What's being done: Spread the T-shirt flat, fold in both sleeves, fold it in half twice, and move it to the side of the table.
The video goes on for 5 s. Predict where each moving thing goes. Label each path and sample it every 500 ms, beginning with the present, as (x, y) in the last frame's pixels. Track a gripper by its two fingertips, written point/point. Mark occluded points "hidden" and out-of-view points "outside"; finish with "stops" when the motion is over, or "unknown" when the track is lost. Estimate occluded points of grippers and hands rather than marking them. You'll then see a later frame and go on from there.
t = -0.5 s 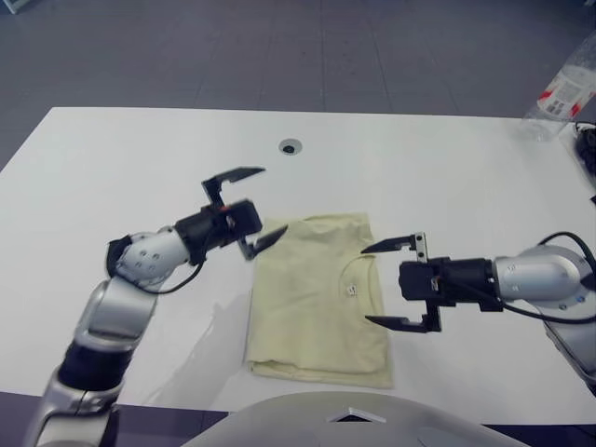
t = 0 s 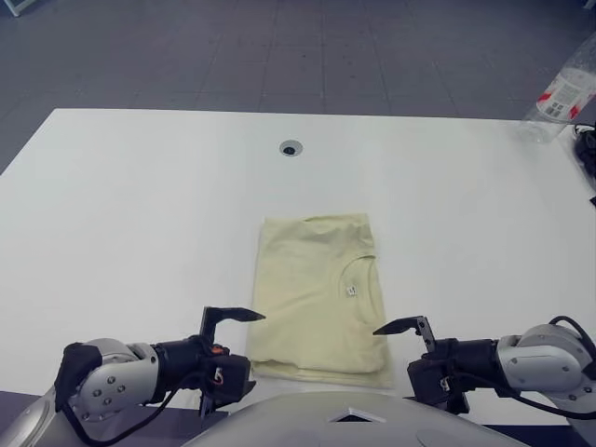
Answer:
pale yellow T-shirt: (319, 300) (318, 300) (317, 300) (317, 298) (318, 299) (328, 304) (338, 307) (340, 295) (339, 284) (340, 275) (341, 267)
left gripper: (265, 318)/(256, 383) (268, 330)/(258, 378) (271, 342)/(259, 373) (267, 351)/(263, 362) (272, 356)/(270, 362) (271, 352)/(270, 359) (272, 330)/(273, 338) (284, 262)/(287, 270) (285, 245)/(289, 253) (285, 230)/(295, 248) (278, 208)/(297, 236)
right gripper: (372, 333)/(396, 399) (370, 338)/(388, 386) (367, 343)/(381, 374) (371, 349)/(378, 359) (374, 349)/(380, 355) (396, 341)/(402, 351) (416, 322)/(419, 334) (405, 268)/(400, 280) (400, 248)/(392, 261) (392, 225)/(382, 244) (385, 201)/(371, 229)

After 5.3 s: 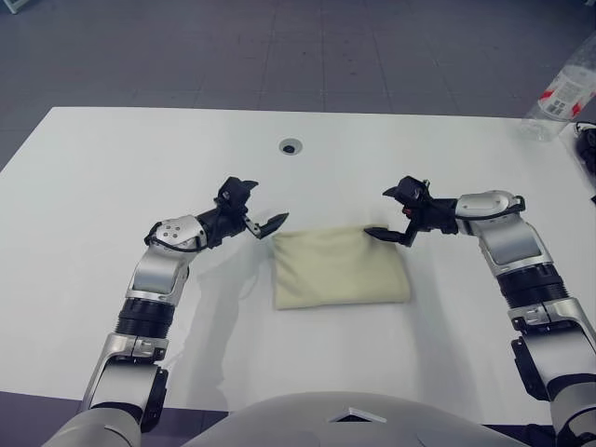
pale yellow T-shirt: (341, 267) (338, 270) (340, 268) (340, 268) (339, 268) (359, 251) (423, 228) (496, 230) (492, 228) stops
left gripper: (259, 183)/(289, 213) (250, 197)/(277, 226) (237, 189)/(268, 216) (215, 151)/(255, 178) (201, 120)/(249, 147) (207, 123)/(253, 152) (199, 128)/(246, 155) (184, 139)/(233, 164) (176, 122)/(236, 147) (170, 109)/(247, 130) (184, 114)/(269, 133)
right gripper: (382, 194)/(363, 230) (376, 202)/(359, 241) (399, 187)/(373, 220) (369, 180)/(344, 216) (309, 220)/(297, 264) (331, 218)/(316, 254) (422, 193)/(387, 207) (526, 202)/(473, 194) (546, 136)/(477, 138) (546, 96)/(465, 100) (510, 133)/(432, 130)

